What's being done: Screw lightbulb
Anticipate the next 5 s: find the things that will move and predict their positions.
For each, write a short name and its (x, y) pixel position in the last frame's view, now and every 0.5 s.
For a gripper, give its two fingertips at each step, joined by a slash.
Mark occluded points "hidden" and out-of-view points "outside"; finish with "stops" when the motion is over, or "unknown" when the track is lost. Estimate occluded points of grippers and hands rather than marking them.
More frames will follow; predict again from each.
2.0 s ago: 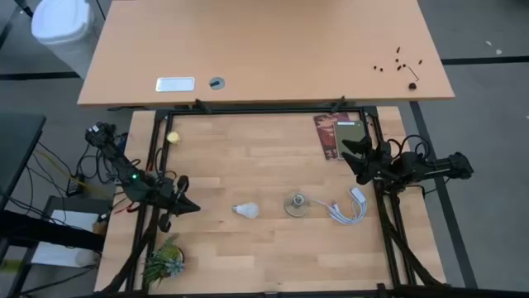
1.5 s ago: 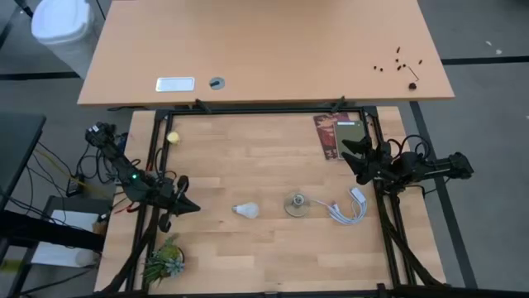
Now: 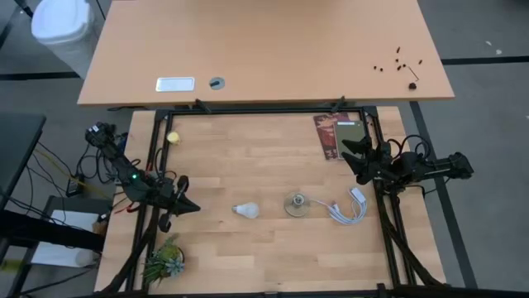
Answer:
robot's left gripper: (199, 209)/(199, 210) (199, 209)/(199, 210) (199, 209)/(199, 210) (199, 209)/(199, 210) (199, 209)/(199, 210) (199, 209)/(199, 210) (199, 209)/(199, 210) (199, 209)/(199, 210) (199, 209)/(199, 209) (194, 202)/(193, 203) (193, 195)/(193, 195)
robot's right gripper: (341, 152)/(342, 140) (341, 152)/(342, 140) (341, 152)/(342, 140) (341, 152)/(342, 140) (341, 152)/(342, 140) (341, 152)/(342, 140) (341, 152)/(342, 140) (341, 152)/(342, 140) (344, 150)/(344, 139) (339, 153)/(339, 143) (331, 167)/(331, 154)

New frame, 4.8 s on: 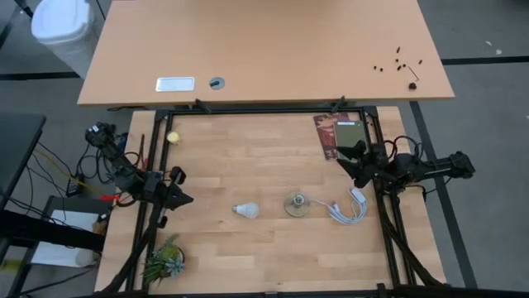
white light bulb: (246, 210) (246, 210) (246, 210) (246, 210) (246, 210) (246, 210) (246, 210) (248, 212) (251, 214) (257, 211) (265, 207)
robot's left gripper: (192, 200)/(192, 201) (195, 192)/(195, 192) (195, 193)/(195, 193) (206, 189)/(206, 190) (226, 182)/(229, 190) (238, 194)/(240, 203) (240, 203)/(241, 216) (248, 205)/(248, 220) (255, 207)/(255, 222) (260, 207)/(260, 220) (266, 202)/(268, 213)
robot's right gripper: (336, 160)/(335, 148) (325, 170)/(326, 155) (315, 177)/(316, 159) (301, 180)/(303, 162) (299, 178)/(302, 160) (300, 182)/(302, 164) stops

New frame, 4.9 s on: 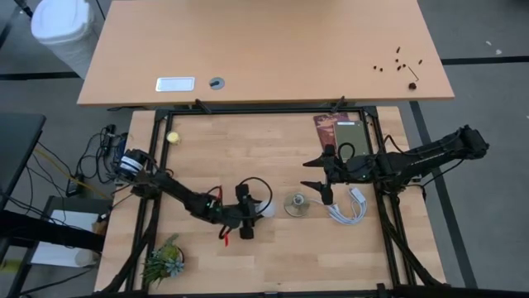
white light bulb: (262, 209) (275, 198) (288, 188) (293, 189) (298, 192) (298, 193) (298, 194) (297, 195) (298, 196) stops
robot's left gripper: (264, 202)/(266, 214) (275, 195)/(277, 206) (289, 180)/(292, 192) (295, 182)/(297, 194) (304, 186)/(306, 198) (304, 189)/(305, 201) (304, 189)/(305, 200) (306, 191)/(307, 202) (304, 192)/(305, 204) (303, 193)/(305, 205) (304, 192)/(306, 208)
robot's right gripper: (301, 182)/(303, 165) (305, 188)/(307, 171) (305, 184)/(308, 168) (299, 188)/(303, 172) (304, 191)/(308, 174) (307, 194)/(310, 178) stops

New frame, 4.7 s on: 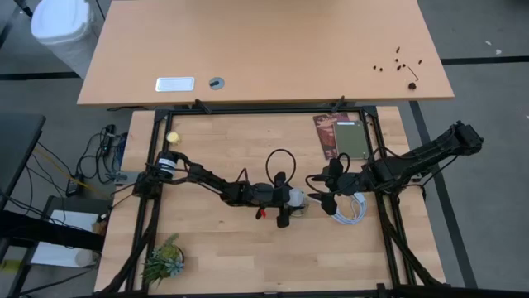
robot's left gripper: (303, 193)/(305, 207) (305, 192)/(306, 209) (302, 190)/(303, 207) (298, 194)/(298, 210) (290, 194)/(291, 211) (287, 194)/(288, 210) (279, 196)/(279, 212) (274, 199)/(275, 215) (262, 197)/(263, 213) (256, 191)/(259, 207) (263, 190)/(266, 206)
robot's right gripper: (308, 195)/(312, 180) (309, 195)/(312, 180) (309, 195)/(313, 180) (310, 195)/(313, 179) (310, 195)/(313, 180) (310, 195)/(313, 180) (312, 193)/(316, 177) (315, 186)/(320, 169) (315, 180)/(320, 163) (299, 180)/(305, 162) (296, 187)/(299, 167)

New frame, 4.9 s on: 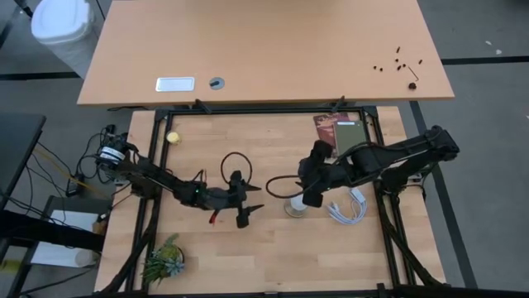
robot's left gripper: (262, 190)/(264, 205) (269, 187)/(273, 203) (279, 187)/(282, 203) (287, 193)/(289, 209) (293, 193)/(295, 208) stops
robot's right gripper: (296, 183)/(300, 164) (301, 193)/(300, 173) (304, 204)/(302, 184) (304, 208)/(300, 188) (300, 214)/(295, 194) (300, 212)/(293, 192) (299, 213)/(291, 192) (297, 208)/(291, 190) (297, 210)/(291, 193) (296, 202)/(292, 188) (297, 200)/(294, 185)

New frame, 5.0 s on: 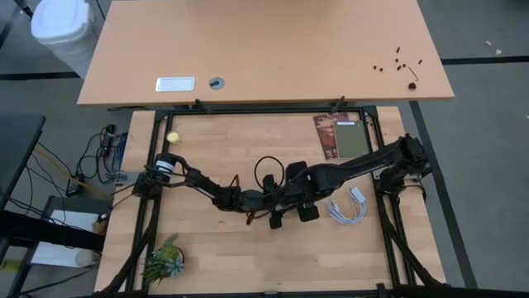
white light bulb: hidden (301, 199) (301, 196) (298, 194) (294, 191) (289, 188) (284, 184) (277, 181) (271, 178) (272, 181) (273, 183)
round metal lamp socket base: (298, 204) (298, 203) (296, 200) (294, 199) (290, 196) (286, 193) (281, 192) (276, 192) stops
coiled white power cord: (346, 208) (346, 208) (346, 208) (346, 208) (341, 206) (337, 203) (332, 202) (327, 202) stops
robot's left gripper: (292, 192)/(295, 207) (292, 193)/(295, 207) (296, 187)/(300, 202) (299, 189)/(302, 204) (302, 190)/(304, 199) (291, 185)/(294, 195) (275, 183)/(278, 192) (272, 184)/(274, 193) (274, 182)/(276, 192) stops
robot's right gripper: (297, 200)/(294, 185) (300, 196)/(300, 181) (299, 199)/(299, 184) (296, 197)/(297, 183) (295, 197)/(295, 183) (288, 195)/(290, 180) (272, 193)/(273, 179) (265, 189)/(265, 175) (265, 188)/(266, 175) (268, 191)/(267, 178) (274, 196)/(273, 180)

